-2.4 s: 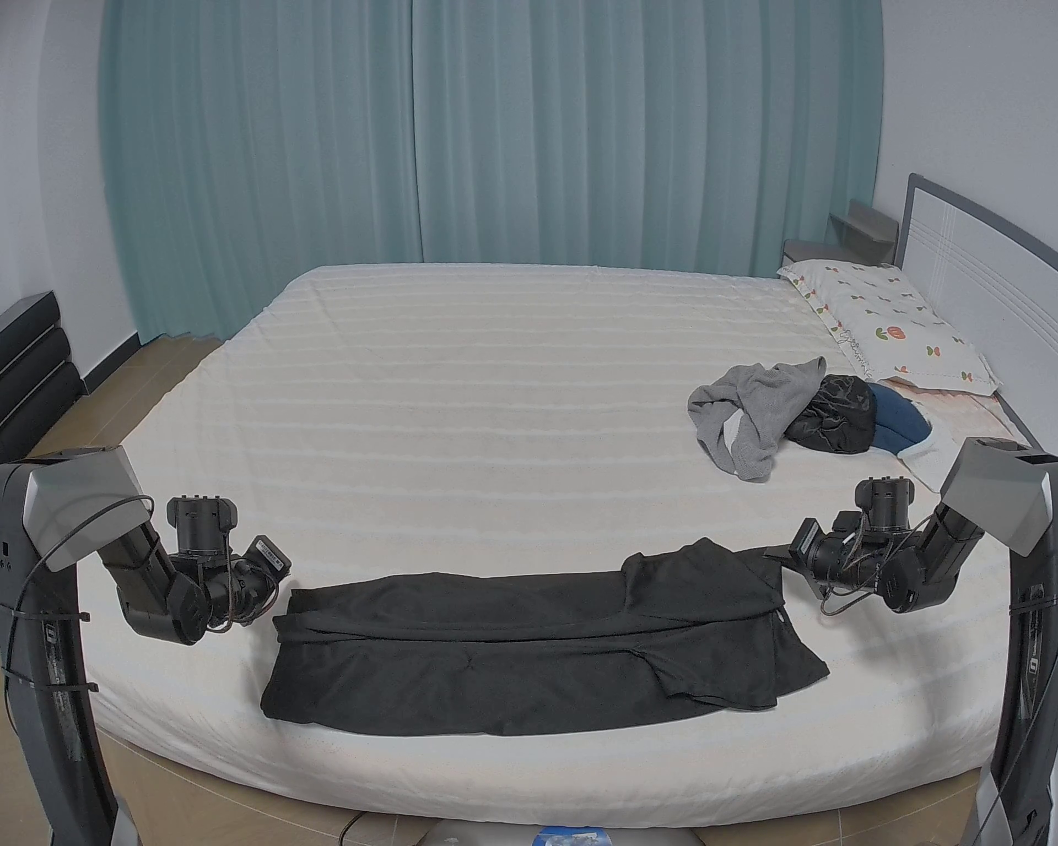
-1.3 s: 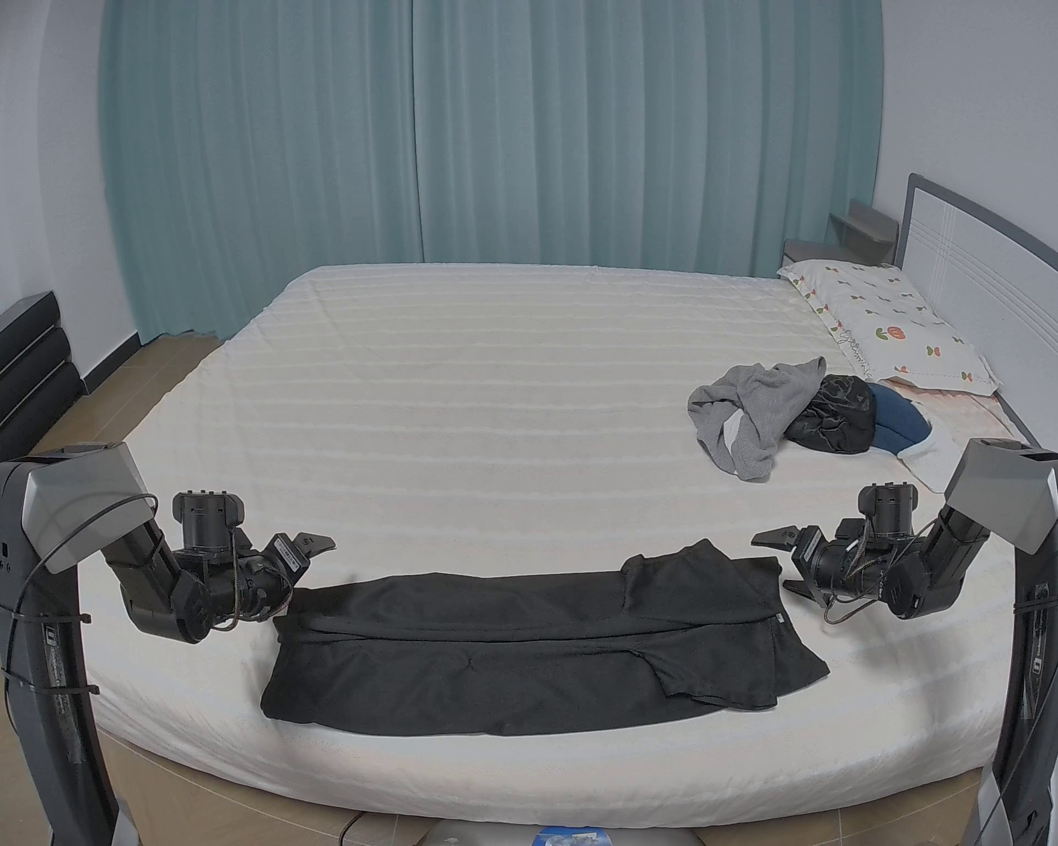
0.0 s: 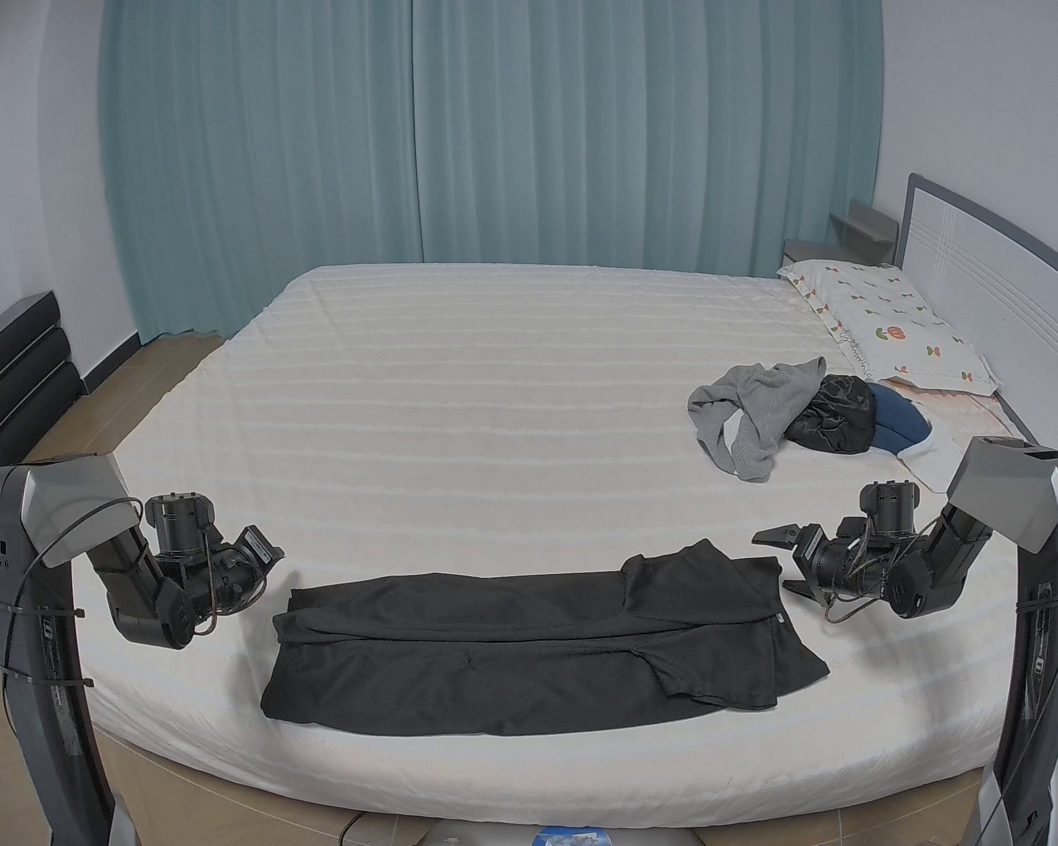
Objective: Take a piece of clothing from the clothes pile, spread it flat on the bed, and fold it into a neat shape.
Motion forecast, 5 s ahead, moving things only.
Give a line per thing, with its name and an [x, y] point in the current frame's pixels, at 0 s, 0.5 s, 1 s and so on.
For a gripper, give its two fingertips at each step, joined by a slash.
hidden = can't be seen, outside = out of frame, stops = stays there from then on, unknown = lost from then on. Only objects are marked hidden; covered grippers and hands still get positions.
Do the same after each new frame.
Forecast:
robot's left gripper: [280, 555]/[281, 553] [284, 587]/[314, 551] [301, 593]/[325, 573] [291, 566]/[294, 564] [283, 567]/[285, 565] [286, 573]/[289, 571] stops
robot's right gripper: [758, 532]/[787, 576] [758, 533]/[787, 577] [758, 535]/[787, 579] [759, 533]/[788, 577] [758, 530]/[787, 574] [736, 527]/[768, 567] [755, 506]/[790, 545] [720, 527]/[759, 561] [710, 557]/[751, 585] [737, 575]/[739, 576] [753, 592]/[755, 593]

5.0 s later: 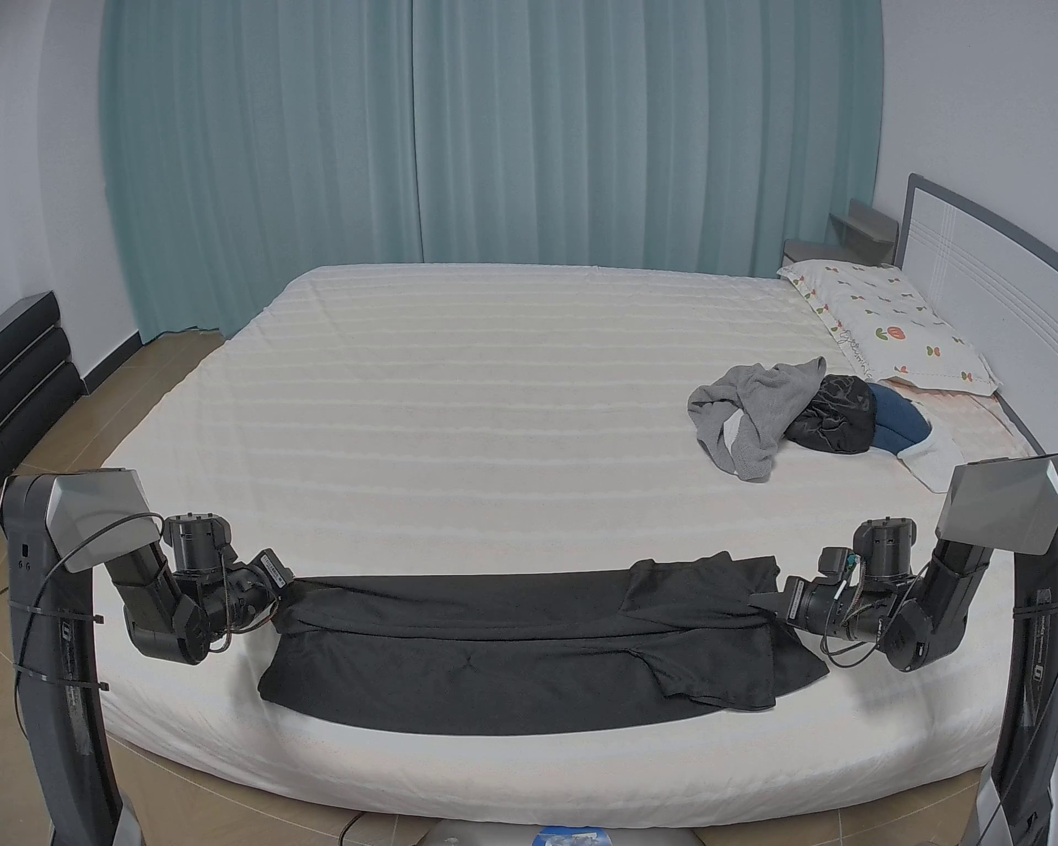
black T-shirt: [536, 646] [536, 646] [536, 646] [536, 646] [536, 646] [536, 646] [536, 646] [536, 646] [536, 646] [536, 645] [534, 623]
robot's left gripper: [287, 575]/[289, 573] [287, 575]/[289, 573] [278, 583]/[298, 565] [251, 606]/[287, 559] [260, 633]/[298, 581] [283, 595]/[285, 592] [279, 582]/[280, 579] [280, 578]/[282, 575] [282, 578]/[285, 575] [281, 572]/[283, 569] [276, 520]/[278, 517]
robot's right gripper: [753, 592]/[755, 593] [760, 598]/[762, 599] [745, 589]/[778, 601] [743, 545]/[779, 576] [743, 544]/[779, 591] [742, 553]/[782, 600] [729, 553]/[769, 608] [727, 570]/[770, 624] [720, 567]/[762, 620] [744, 595]/[746, 598] [749, 522]/[751, 526]

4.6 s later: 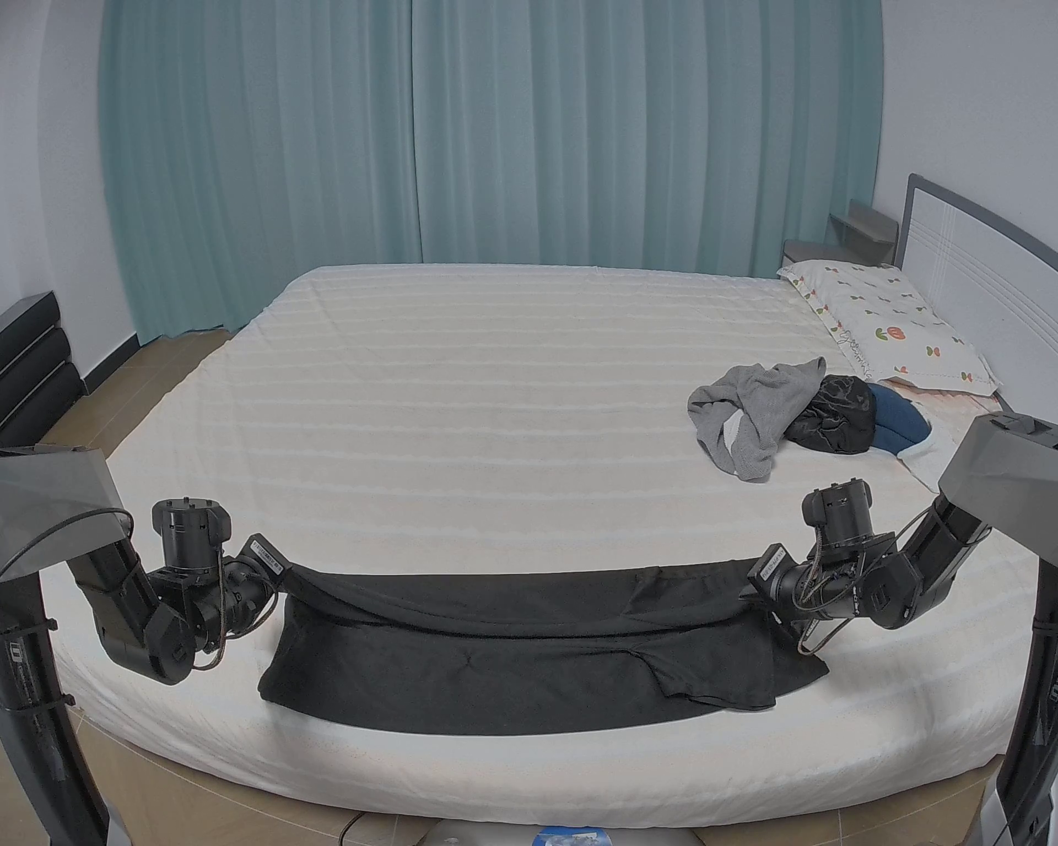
black T-shirt: [536, 644] [534, 618] [534, 608] [534, 602] [535, 625] [537, 639] stops
robot's left gripper: [281, 568]/[283, 565] [275, 505]/[277, 502] [270, 492]/[272, 489] [274, 496]/[276, 493] [275, 531]/[277, 528] [278, 601]/[281, 599] [262, 633]/[302, 603] [257, 593]/[297, 546] [282, 581]/[304, 555] [286, 567]/[288, 564] [285, 568]/[287, 566]
robot's right gripper: [746, 587]/[748, 590] [751, 497]/[753, 501] [751, 479]/[753, 482] [748, 457]/[750, 460] [755, 503]/[757, 505] [760, 587]/[763, 589] [741, 579]/[782, 609] [752, 511]/[792, 556] [746, 513]/[782, 560] [749, 530]/[770, 556] [766, 544]/[768, 546]

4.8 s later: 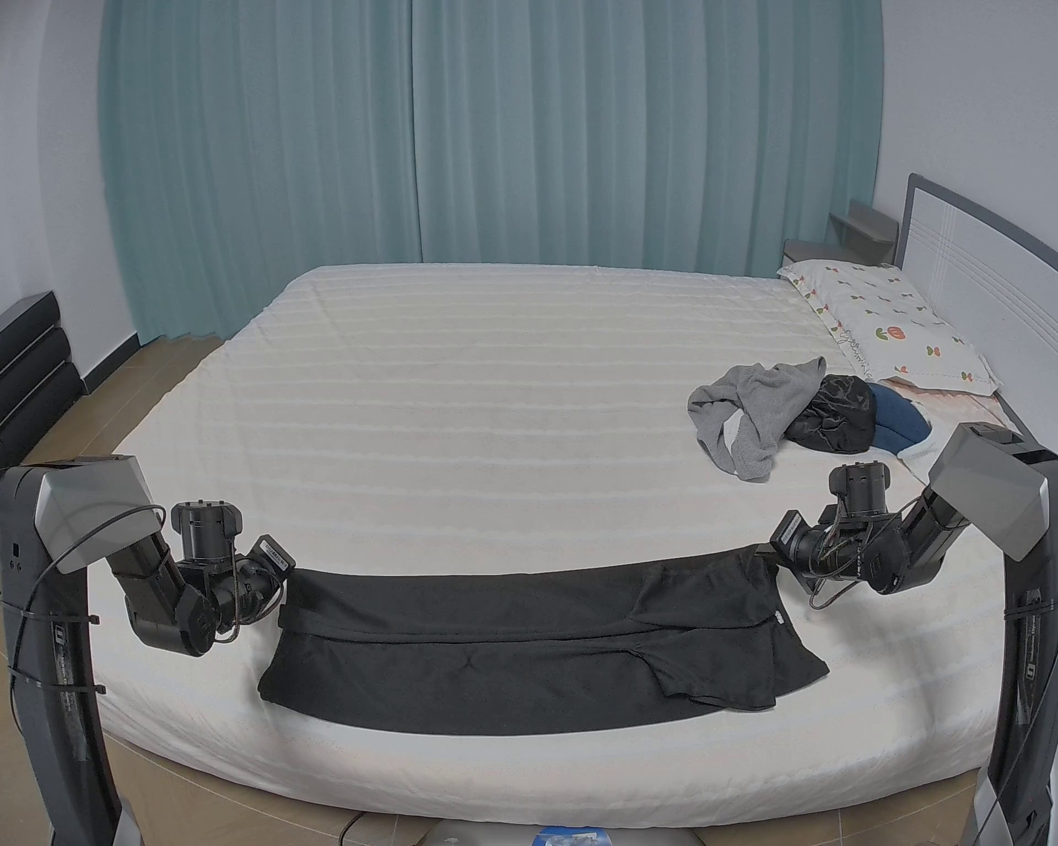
black T-shirt: [537, 643] [537, 635] [537, 627] [537, 621] [537, 619] [537, 616] [537, 616] [537, 616] [537, 616] [536, 613] [536, 592]
robot's left gripper: [286, 568]/[288, 565] [277, 580]/[295, 555] [256, 593]/[291, 542] [273, 588]/[316, 545] [283, 599]/[330, 563] [305, 592]/[308, 590] [301, 596]/[309, 590] [286, 606]/[332, 571] [308, 596]/[311, 594] [306, 591]/[309, 589] [307, 581]/[309, 579]
robot's right gripper: [761, 544]/[763, 547] [765, 542]/[770, 550] [759, 522]/[790, 572] [760, 524]/[790, 574] [759, 525]/[790, 575] [758, 527]/[789, 578] [758, 527]/[789, 578] [758, 527]/[789, 578] [759, 527]/[790, 577] stops

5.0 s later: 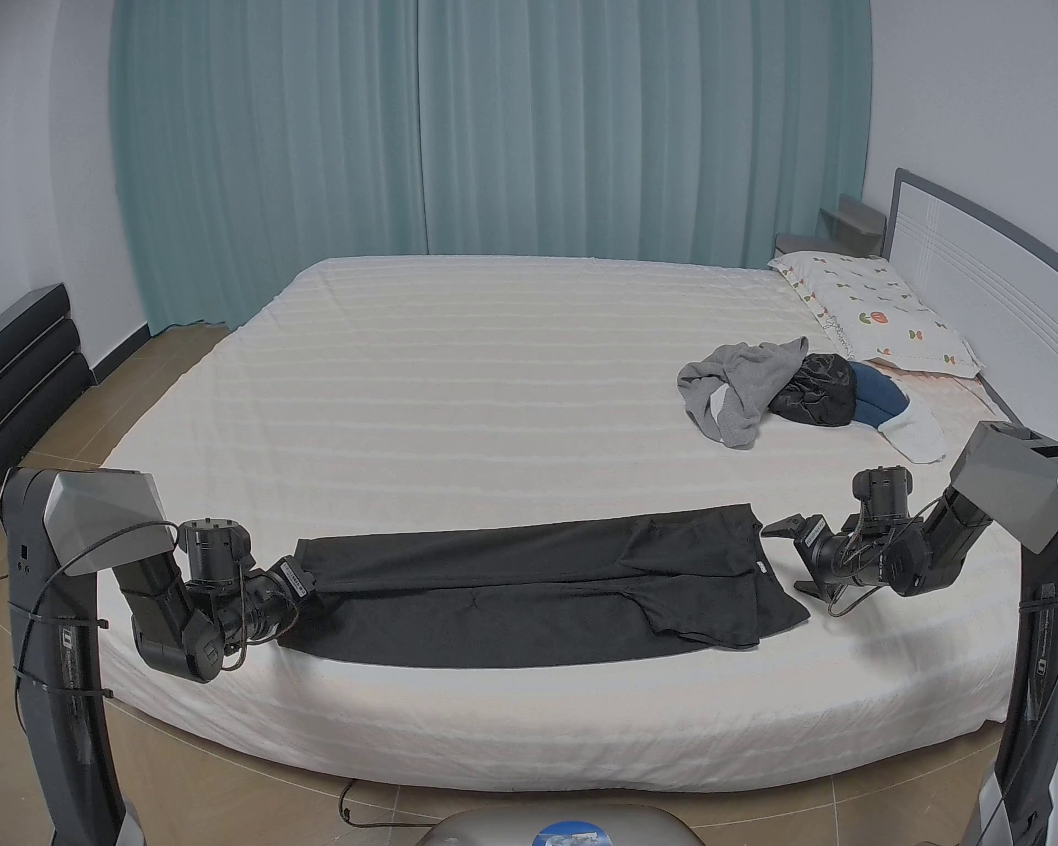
black T-shirt: [536, 592] [527, 588] [499, 588] [470, 585] [433, 587] [413, 595] [413, 595] [430, 597] [497, 598] [566, 600] [603, 606]
robot's left gripper: [307, 581]/[309, 579] [310, 566]/[312, 563] [345, 552]/[348, 549] [412, 533]/[416, 531] [472, 525]/[477, 523] [464, 562]/[533, 528] [406, 577]/[466, 526] [350, 598]/[389, 534] [327, 603]/[360, 540] [327, 608]/[361, 546] [327, 610]/[361, 549]
robot's right gripper: [767, 527]/[797, 578] [769, 526]/[798, 579] [769, 525]/[798, 578] [767, 526]/[797, 578] [765, 529]/[795, 582] [761, 533]/[791, 584] [749, 536]/[781, 588] [706, 540]/[744, 589] [641, 569]/[690, 609] [629, 581]/[680, 616] [660, 594]/[713, 622]

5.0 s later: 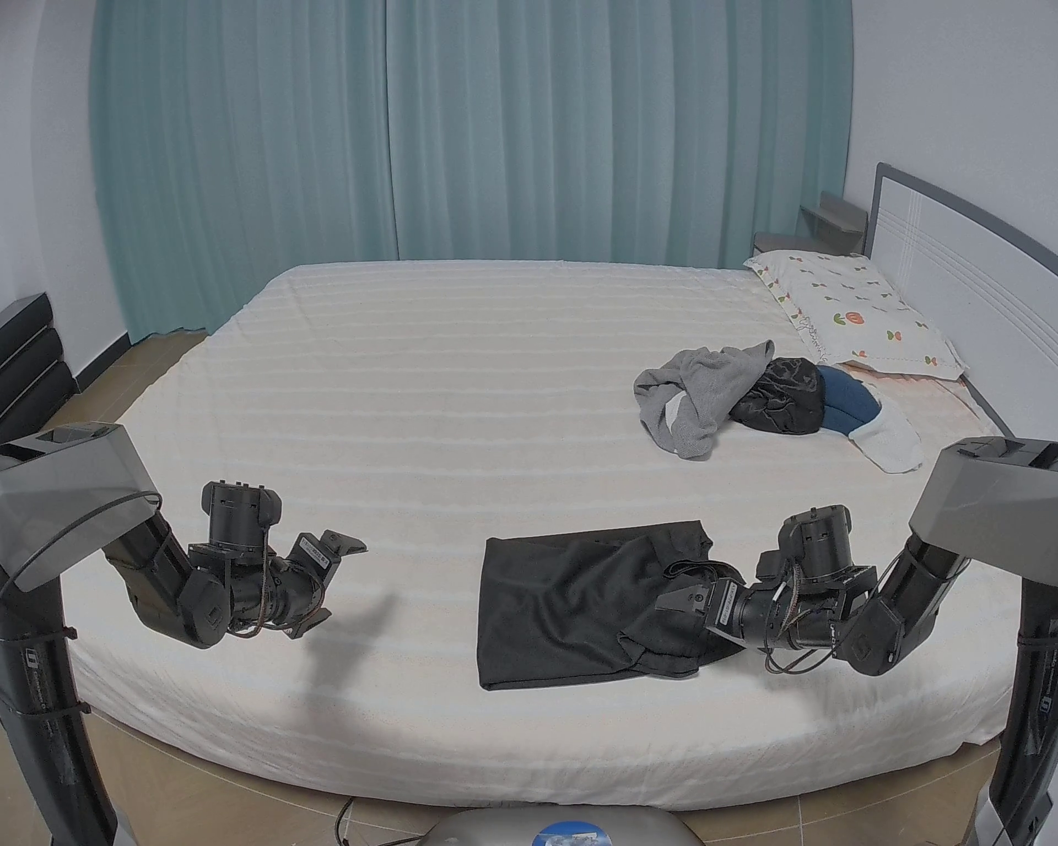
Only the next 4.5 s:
robot's right gripper: [660, 594]/[713, 622] [669, 605]/[721, 631] [701, 625]/[704, 627] [740, 628]/[743, 629] [763, 616]/[766, 617] [765, 604]/[778, 607] [666, 536]/[715, 570] [630, 535]/[678, 568] [681, 480]/[722, 516] [690, 493]/[729, 530]

